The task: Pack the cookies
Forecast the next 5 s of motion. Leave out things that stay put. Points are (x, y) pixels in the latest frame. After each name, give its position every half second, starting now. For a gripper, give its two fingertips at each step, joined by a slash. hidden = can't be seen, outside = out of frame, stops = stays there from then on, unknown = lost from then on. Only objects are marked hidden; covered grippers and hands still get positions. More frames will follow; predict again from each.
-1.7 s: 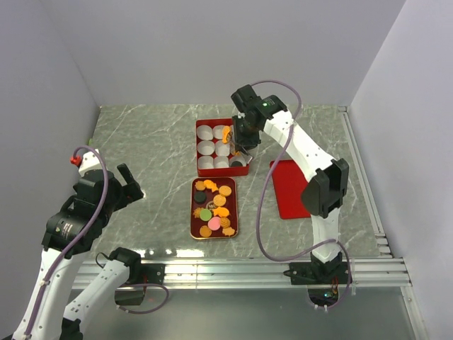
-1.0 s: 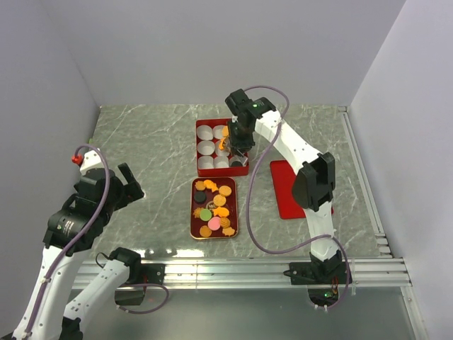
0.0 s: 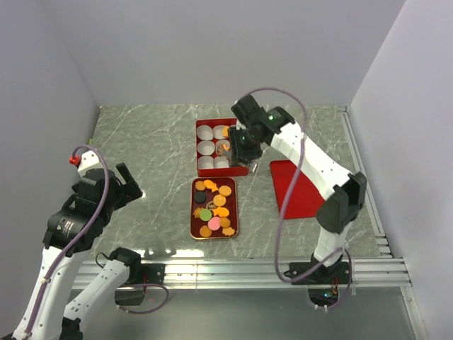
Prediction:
metal tongs: (236, 158) (227, 180) (226, 186) (222, 184) (221, 186) (220, 190) (221, 181) (230, 153) (242, 129) stops
orange fish cookie: (211, 186) (211, 186) (211, 186) (210, 186) (210, 185) (210, 184) (210, 178) (219, 149) (234, 129) (232, 133) (231, 135)
robot's right gripper: (233, 163)/(243, 162) (223, 194)/(234, 191) (224, 191)/(235, 187) (219, 190)/(231, 185) (219, 193)/(230, 187) (221, 195)/(228, 192) (223, 192)/(230, 189) (229, 156)/(236, 155) (242, 135)/(248, 135) (241, 132)/(248, 132) (239, 132)/(250, 133)

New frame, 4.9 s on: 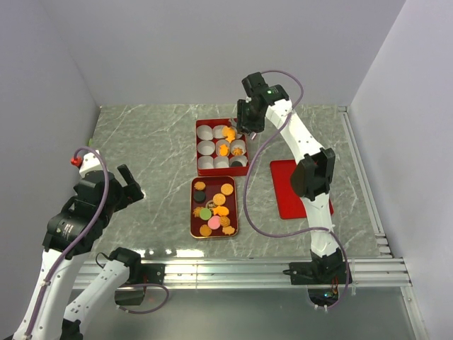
metal tongs: (242, 130) (241, 130) (239, 132) (238, 135) (241, 136) (247, 133) (250, 128) (249, 150) (238, 183) (234, 200) (229, 202)
robot's right gripper: (239, 132)/(250, 133) (238, 133)/(250, 134) (234, 136)/(245, 137) (236, 138)/(242, 139) (240, 139)/(246, 140) (247, 132)/(250, 132) (251, 130)/(254, 130) (245, 154)/(254, 154) (235, 192)/(247, 188) (232, 206)/(245, 199) (225, 209)/(238, 201)

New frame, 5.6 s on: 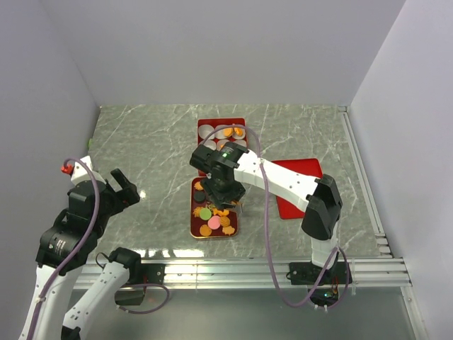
metal tongs: (224, 203) (224, 208) (224, 212) (221, 194) (218, 176) (219, 141) (217, 133) (212, 131) (214, 131) (220, 127) (237, 165)
round orange cookie: hidden hidden hidden hidden hidden (206, 123) (205, 121) (202, 123) (204, 131) (205, 135) (205, 135)
robot's right gripper: (223, 210)/(236, 202) (223, 214)/(234, 205) (223, 218)/(232, 210) (225, 216)/(232, 210) (214, 184)/(222, 180) (219, 143)/(227, 141) (216, 136)/(223, 136) (210, 137)/(218, 137) (213, 135)/(223, 135) (216, 130)/(227, 130) (237, 166)/(249, 163)

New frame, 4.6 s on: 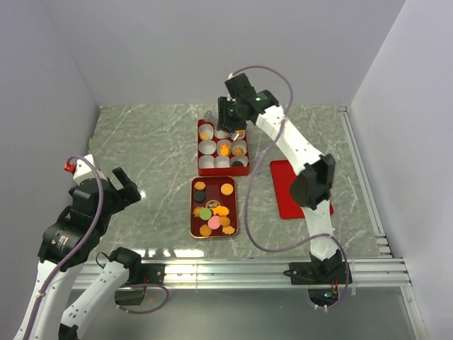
metal tongs: (221, 125) (239, 171) (234, 207) (229, 217) (232, 220) (231, 219) (227, 213) (226, 223) (224, 227) (224, 225) (225, 195)
orange swirl cookie: (224, 221) (224, 221) (224, 221) (224, 221) (224, 221) (223, 222) (218, 224) (216, 224) (216, 225) hidden hidden
orange leaf cookie: (228, 230) (228, 230) (228, 230) (228, 230) (228, 230) (228, 230) (228, 230) (228, 230) hidden (217, 230) (218, 230)
robot's right gripper: (219, 129)/(230, 129) (236, 175)/(249, 172) (233, 211)/(245, 204) (230, 225)/(242, 216) (237, 229)/(244, 223) (235, 222)/(240, 218) (225, 215)/(236, 207) (227, 230)/(240, 219) (227, 232)/(239, 222) (229, 231)/(235, 225) (224, 200)/(231, 196)

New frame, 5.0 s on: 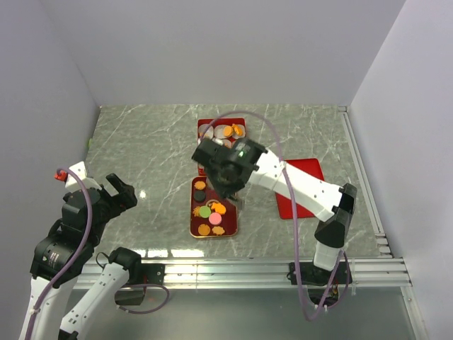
metal tongs: (225, 193) (219, 156) (215, 146) (213, 147) (214, 145) (227, 150) (234, 200) (228, 222) (221, 222) (220, 225) (227, 233)
robot's left gripper: (104, 198)/(131, 187) (106, 199)/(133, 188) (108, 198)/(136, 189) (110, 198)/(137, 189) (111, 198)/(138, 189) (114, 197)/(141, 188) (115, 196)/(143, 188) (114, 196)/(142, 188) (113, 197)/(141, 188) stops
robot's right gripper: (224, 196)/(231, 192) (214, 149)/(222, 148) (211, 148)/(218, 147) (209, 149)/(218, 148) (209, 146)/(221, 145) (223, 151)/(236, 148) (230, 202)/(242, 195) (227, 224)/(239, 216) (223, 226)/(235, 216) (222, 230)/(233, 220) (222, 230)/(226, 226)

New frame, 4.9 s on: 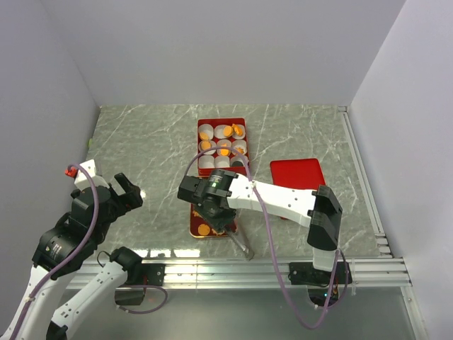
metal tongs: (229, 232) (217, 242) (214, 244) (214, 245) (212, 246) (208, 244) (212, 226) (229, 212) (234, 212) (236, 211) (238, 214)
robot's right gripper: (221, 230)/(227, 225) (220, 228)/(229, 220) (226, 248)/(243, 230) (214, 261)/(229, 242) (212, 261)/(227, 242) (213, 255)/(222, 244) (213, 234)/(224, 222) (233, 213)/(248, 203) (237, 221)/(249, 213) (240, 218)/(252, 211) (242, 224)/(253, 217)

